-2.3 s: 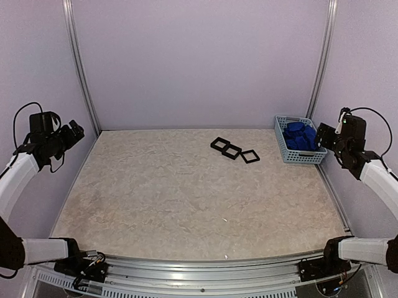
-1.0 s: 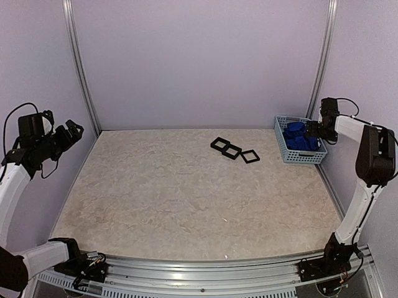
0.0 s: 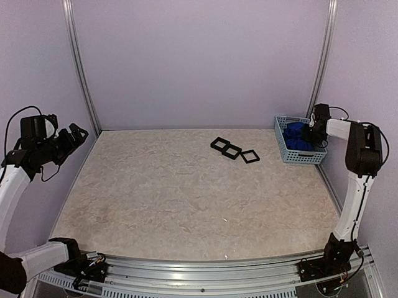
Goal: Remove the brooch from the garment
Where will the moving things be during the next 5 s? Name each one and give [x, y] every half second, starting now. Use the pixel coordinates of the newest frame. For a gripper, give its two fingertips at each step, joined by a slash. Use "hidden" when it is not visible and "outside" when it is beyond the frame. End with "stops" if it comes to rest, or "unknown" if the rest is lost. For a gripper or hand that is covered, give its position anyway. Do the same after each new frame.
blue panda T-shirt: [300, 137] [306, 128] [315, 127] [327, 136] [318, 161] [300, 174] [255, 187] [213, 193] [204, 194] stops
round yellow-and-grey brooch: hidden hidden hidden hidden hidden hidden [238, 201] [229, 200] [221, 199] stops
robot's left gripper: [71, 149]/[87, 133] [74, 150]/[90, 134] [84, 148]/[101, 134] [88, 141]/[104, 129] [100, 142]/[117, 131] [111, 140]/[128, 131] [116, 140]/[133, 131] [109, 144]/[127, 134] [139, 163]/[158, 158] [160, 159]/[180, 154] [168, 163]/[188, 161]
robot's right gripper: [306, 137]/[306, 138] [309, 115]/[310, 115] [334, 93]/[334, 94] [347, 78]/[348, 78] [339, 101]/[339, 101] [310, 125]/[311, 126] [220, 153]/[220, 153] [156, 154]/[174, 145] [220, 147]/[243, 143] [254, 186]/[275, 189] [242, 172]/[259, 176]

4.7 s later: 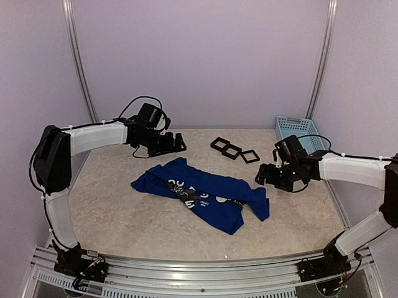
blue panda T-shirt: [204, 194] [204, 194] [204, 193] [210, 178] [223, 132] [176, 132] [154, 144] [168, 172] [176, 189] [175, 189] [176, 185]
round yellow-and-grey brooch: [221, 199] [221, 199] [221, 198] [231, 183] [232, 141] [191, 139] [168, 150] [171, 178] [173, 195] [173, 196] [174, 191]
robot's left gripper: [165, 153]/[185, 149] [172, 162]/[192, 161] [174, 169]/[189, 169] [181, 166]/[181, 166] [171, 104]/[171, 104] [124, 68]/[125, 67] [127, 94]/[128, 94] [136, 144]/[136, 144] [133, 149]/[134, 149] stops
robot's right gripper: [255, 179]/[274, 185] [238, 175]/[255, 179] [234, 181]/[245, 184] [242, 171]/[242, 172] [244, 110]/[245, 110] [208, 88]/[209, 88] [200, 143]/[201, 143] [213, 185]/[231, 179] [215, 191]/[228, 188] [215, 192]/[225, 189] [214, 194]/[220, 192]

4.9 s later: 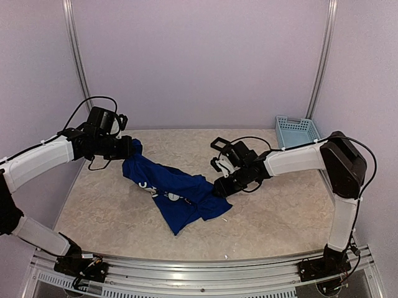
blue panda T-shirt: [175, 189] [179, 171] [183, 152] [180, 125] [168, 109] [157, 155] [161, 199] stops
round yellow-and-grey brooch: [173, 196] [177, 176] [180, 155] [175, 126] [155, 110] [145, 151] [144, 191] stops
robot's left gripper: [133, 151]/[133, 151] [132, 150]/[133, 150] [122, 125]/[123, 124] [111, 84]/[112, 84] [86, 55]/[87, 55] [75, 55]/[75, 55] [124, 138]/[125, 138] [120, 137]/[120, 136] stops
robot's right gripper: [213, 194]/[221, 191] [217, 193]/[218, 193] [231, 146]/[232, 146] [240, 92]/[240, 92] [221, 74]/[221, 74] [210, 129]/[212, 129] [214, 194]/[223, 189] [196, 197]/[200, 195] [196, 201]/[199, 200] stops

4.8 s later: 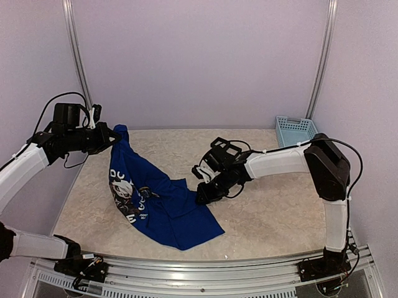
blue panda T-shirt: [160, 198] [160, 198] [160, 198] [156, 174] [143, 111] [120, 106] [137, 172] [154, 209] stops
round yellow-and-grey brooch: [144, 190] [144, 190] [144, 190] [151, 163] [145, 94] [133, 80] [165, 121] [193, 176] stops
robot's left gripper: [119, 138]/[120, 137] [119, 138]/[120, 137] [119, 138]/[120, 138] [103, 116]/[104, 115] [73, 47]/[74, 46] [24, 19]/[25, 19] [107, 90]/[113, 87] [134, 140]/[152, 136] [135, 169]/[153, 162] [142, 164]/[160, 156] [171, 158]/[189, 152]
robot's right gripper: [196, 203]/[201, 201] [196, 203]/[200, 202] [197, 204]/[197, 204] [207, 131]/[207, 131] [250, 40]/[250, 40] [263, 24]/[263, 24] [249, 106]/[249, 106] [235, 161]/[235, 161] [247, 168]/[249, 168] [256, 163]/[272, 163] [236, 169]/[249, 168]

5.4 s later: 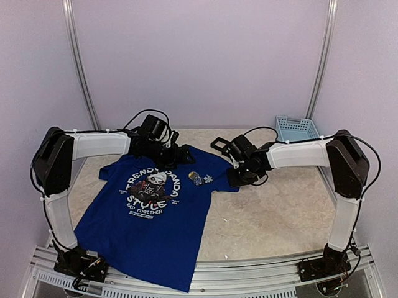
round yellow-and-grey brooch: [193, 176] [193, 176] [194, 176] [195, 177] [197, 180] [198, 182] [198, 183] hidden hidden hidden hidden
robot's left gripper: [177, 168]/[195, 162] [175, 170]/[193, 164] [173, 169]/[192, 163] [172, 170]/[191, 163] [172, 170]/[191, 163] [164, 166]/[183, 160] [158, 155]/[177, 147] [156, 157]/[175, 147] [152, 158]/[172, 149] [152, 160]/[172, 150] [151, 163]/[171, 155]
robot's right gripper: [230, 183]/[239, 181] [231, 191]/[239, 189] [234, 191]/[237, 190] [233, 196]/[234, 196] [234, 204]/[234, 204] [229, 190]/[239, 189] [208, 174]/[219, 170] [194, 178]/[205, 172] [193, 187]/[203, 180] [193, 188]/[203, 182] [194, 184]/[200, 180]

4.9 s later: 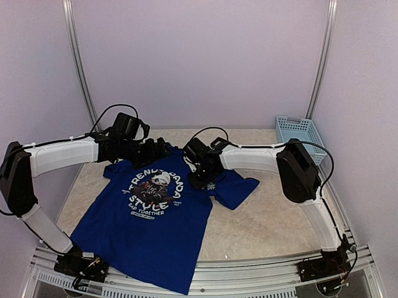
blue panda T-shirt: [155, 211] [155, 211] [155, 211] [157, 211] [155, 212] [155, 213] [155, 213] [155, 215] [154, 218] [153, 220] [152, 221]
round yellow-and-grey brooch: hidden hidden hidden [202, 174] [202, 174] [203, 183] [202, 181] [204, 192] [201, 186] [200, 185] [198, 187]
robot's left gripper: [152, 162]/[171, 153] [152, 166]/[171, 160] [158, 167]/[177, 162] [160, 167]/[179, 162] [167, 149]/[179, 145] [180, 170]/[186, 172] [182, 165]/[186, 169] [185, 180]/[188, 189] [189, 170]/[194, 183] [191, 180]/[194, 192] [194, 183]/[195, 193]
robot's right gripper: [194, 186]/[201, 181] [197, 184]/[201, 182] [200, 179]/[200, 179] [205, 178]/[205, 177] [206, 182]/[206, 182] [206, 190]/[206, 190] [203, 184]/[204, 183] [206, 199]/[207, 199] [204, 189]/[204, 189] [202, 191]/[203, 190] [203, 192]/[203, 192]

